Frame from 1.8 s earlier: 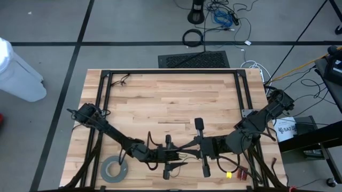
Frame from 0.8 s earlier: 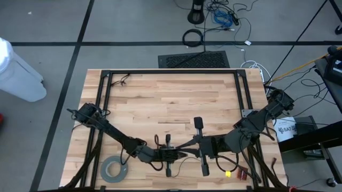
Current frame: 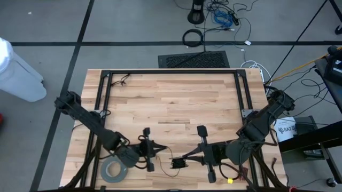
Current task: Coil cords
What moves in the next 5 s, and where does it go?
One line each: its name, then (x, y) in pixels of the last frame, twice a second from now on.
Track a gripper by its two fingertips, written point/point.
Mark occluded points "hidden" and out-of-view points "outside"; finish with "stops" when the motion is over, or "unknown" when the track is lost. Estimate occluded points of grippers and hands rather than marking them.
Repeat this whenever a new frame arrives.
spool of black wire: (179, 163) (179, 161) (179, 160) (180, 158) (177, 150) (169, 137) (167, 130) (167, 128) (169, 132) (172, 141) (176, 149)
robot's left gripper: (167, 147)/(167, 147) (158, 144)/(158, 144) (153, 137)/(153, 137) (152, 134)/(152, 134) (152, 134)/(152, 134) (154, 134)/(154, 134) (164, 134)/(164, 134) (172, 142)/(172, 142) (175, 142)/(175, 142) (176, 143)/(176, 145) (175, 143)/(176, 147)
robot's right gripper: (182, 156)/(182, 156) (183, 154)/(183, 154) (182, 156)/(182, 156) (184, 154)/(184, 154) (183, 146)/(183, 146) (175, 134)/(175, 134) (172, 127)/(172, 127) (170, 126)/(170, 126) (175, 129)/(175, 129) (178, 136)/(178, 136) (180, 144)/(180, 144)

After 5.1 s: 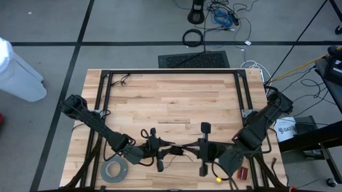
spool of black wire: (177, 150) (182, 159) (181, 161) (181, 161) (181, 159) (180, 156) (178, 148) (177, 146) (177, 146) (179, 153) (182, 157)
robot's left gripper: (175, 143)/(176, 147) (174, 149)/(175, 150) (174, 154)/(174, 156) (176, 157)/(176, 160) (174, 169)/(174, 171) (176, 175)/(174, 188) (179, 170)/(178, 184) (178, 170)/(178, 178) (178, 173)/(178, 173) (164, 159)/(164, 159) (152, 152)/(152, 152)
robot's right gripper: (182, 146)/(182, 146) (187, 154)/(187, 154) (186, 155)/(186, 155) (186, 155)/(186, 155) (186, 155)/(186, 155) (186, 150)/(186, 150) (183, 142)/(183, 142) (182, 141)/(182, 141) (182, 141)/(182, 141) (183, 147)/(183, 147) (186, 153)/(186, 153)

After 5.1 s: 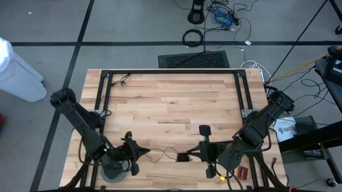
spool of black wire: (183, 157) (183, 159) (180, 159) (179, 161) (179, 164) (179, 169) (176, 169) (175, 169) (174, 168) (183, 172) (184, 169)
robot's left gripper: (150, 150)/(150, 150) (146, 145)/(146, 145) (152, 151)/(152, 151) (155, 151)/(155, 151) (161, 152)/(161, 152) (162, 148)/(162, 148) (173, 150)/(173, 150) (181, 140)/(181, 140) (181, 145)/(181, 147) (170, 163)/(168, 173) (170, 164)/(169, 176)
robot's right gripper: (187, 152)/(187, 152) (188, 156)/(188, 156) (185, 153)/(185, 153) (185, 156)/(185, 156) (184, 157)/(184, 157) (184, 163)/(184, 163) (180, 161)/(180, 161) (177, 156)/(177, 156) (178, 159)/(178, 159) (188, 165)/(188, 165) (189, 163)/(189, 163)

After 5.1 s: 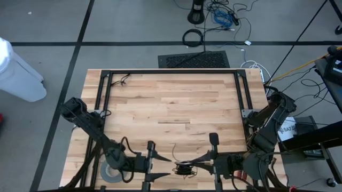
spool of black wire: (184, 169) (183, 162) (183, 160) (183, 160) (184, 163) (187, 169) (186, 162) stops
robot's left gripper: (171, 163)/(170, 175) (176, 164)/(175, 176) (188, 171)/(187, 183) (188, 170)/(188, 175) (188, 168)/(188, 168) (182, 165)/(182, 165) (169, 157)/(170, 159) (172, 155)/(174, 164) (174, 158)/(175, 167) (176, 158)/(177, 166) (176, 161)/(176, 162)
robot's right gripper: (189, 162)/(189, 162) (189, 155)/(189, 155) (188, 154)/(188, 154) (189, 154)/(189, 154) (190, 157)/(190, 157) (194, 163)/(194, 163) (192, 156)/(192, 156) stops

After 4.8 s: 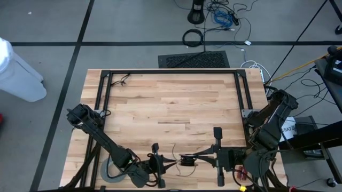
spool of black wire: (188, 161) (185, 158) (182, 156) (178, 153) (174, 142) (171, 135) (169, 136) (170, 137) (175, 140) (182, 144) (189, 142)
robot's left gripper: (176, 161)/(177, 163) (171, 158)/(171, 158) (162, 153)/(162, 153) (162, 154)/(162, 155) (165, 153)/(165, 153) (173, 150)/(173, 150) (179, 147)/(179, 147) (180, 148)/(180, 148) (179, 146)/(180, 154) (180, 155)/(181, 164) (190, 155)/(191, 165)
robot's right gripper: (193, 155)/(193, 155) (197, 159)/(197, 159) (194, 168)/(194, 168) (184, 151)/(184, 151) (179, 136)/(179, 136) (175, 131)/(175, 131) (174, 131)/(174, 131) (176, 134)/(176, 134) (179, 138)/(179, 138) (190, 138)/(190, 138) (195, 139)/(195, 139)

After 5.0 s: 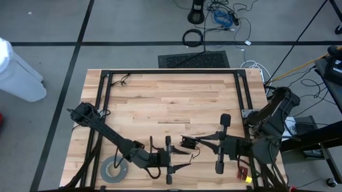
spool of black wire: (189, 142) (190, 145) (189, 147) (190, 148) (193, 150) (199, 152) (201, 152) (201, 150) (199, 150) (197, 145) (196, 143)
robot's left gripper: (190, 155)/(191, 165) (191, 161)/(190, 171) (194, 151)/(194, 160) (197, 153)/(197, 162) (197, 157)/(197, 158) (192, 149)/(192, 149) (179, 143)/(179, 143) (172, 142)/(172, 142) (168, 148)/(168, 152) (170, 149)/(169, 159) (183, 160)/(184, 169)
robot's right gripper: (195, 139)/(195, 139) (196, 140)/(196, 140) (196, 142)/(196, 142) (196, 142)/(196, 142) (198, 144)/(198, 144) (206, 149)/(206, 149) (207, 148)/(207, 148) (206, 146)/(206, 146) (205, 146)/(205, 146) (203, 142)/(203, 142) (202, 139)/(202, 139)

